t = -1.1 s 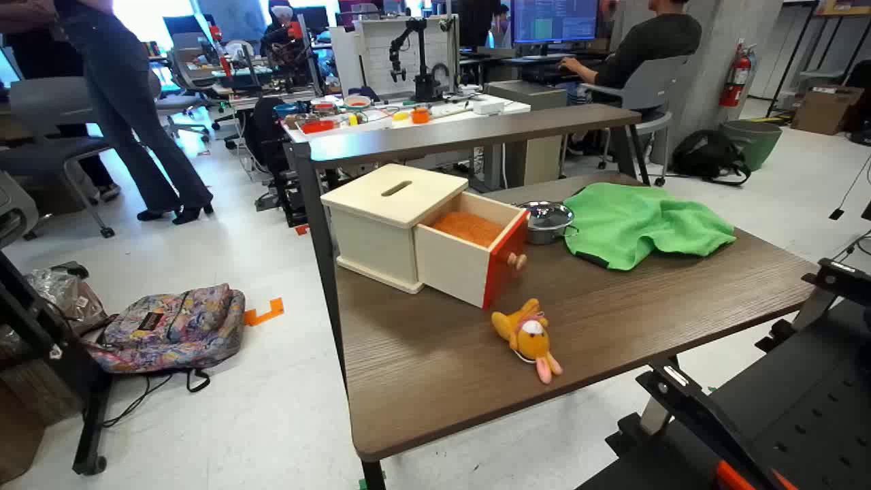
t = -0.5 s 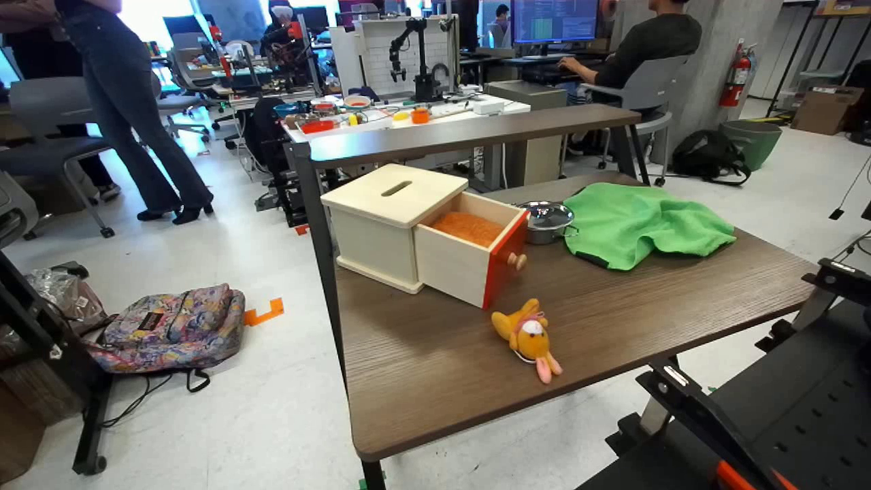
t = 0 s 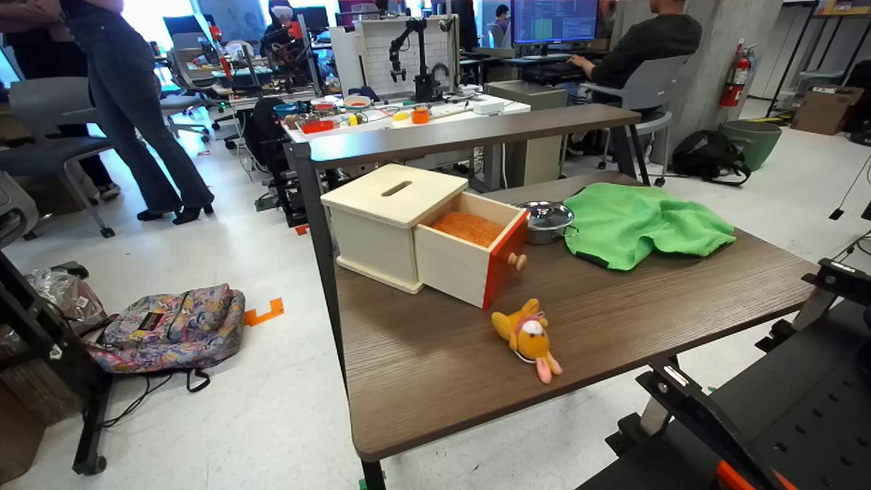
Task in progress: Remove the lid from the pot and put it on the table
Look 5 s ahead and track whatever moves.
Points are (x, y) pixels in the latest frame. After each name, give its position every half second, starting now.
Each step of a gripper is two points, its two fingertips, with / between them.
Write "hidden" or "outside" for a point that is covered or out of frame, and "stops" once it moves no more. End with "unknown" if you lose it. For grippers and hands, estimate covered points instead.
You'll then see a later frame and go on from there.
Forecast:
gripper: outside outside (674, 100)/(604, 97) (657, 154)/(591, 154) (620, 170)/(559, 170) (596, 186)/(538, 185) (574, 200)/(539, 199) (565, 205)/(544, 205) (581, 199)/(530, 200) (580, 201)/(524, 201) (575, 214)/(526, 213)

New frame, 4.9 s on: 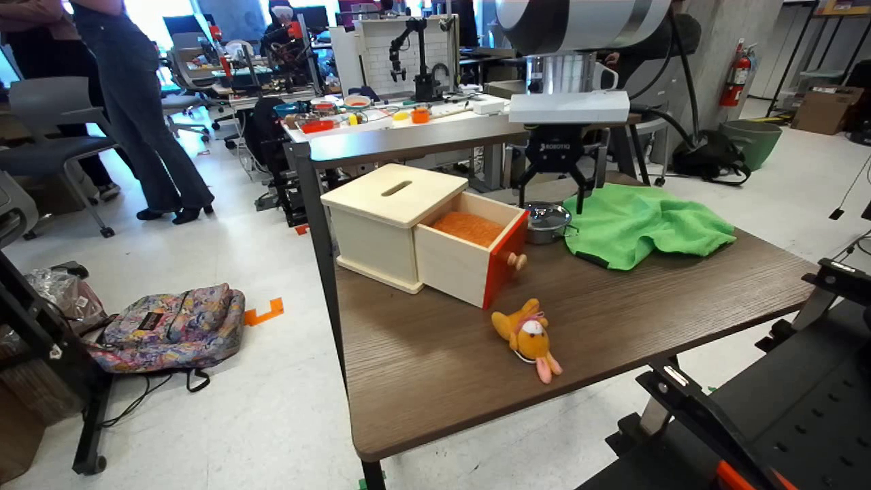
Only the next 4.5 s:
round silver pot lid: (544, 214) (546, 215) (542, 208) (538, 192) (565, 172) (623, 201) (666, 256) (673, 280) (666, 292) (660, 304)
gripper: (577, 211)/(525, 211) (556, 214)/(534, 213) (547, 205)/(535, 205) (544, 187)/(532, 187) (574, 162)/(559, 162) (635, 194)/(617, 195) (683, 254)/(664, 256) (682, 282)/(665, 283) (672, 298)/(656, 299) (676, 293)/(636, 295)

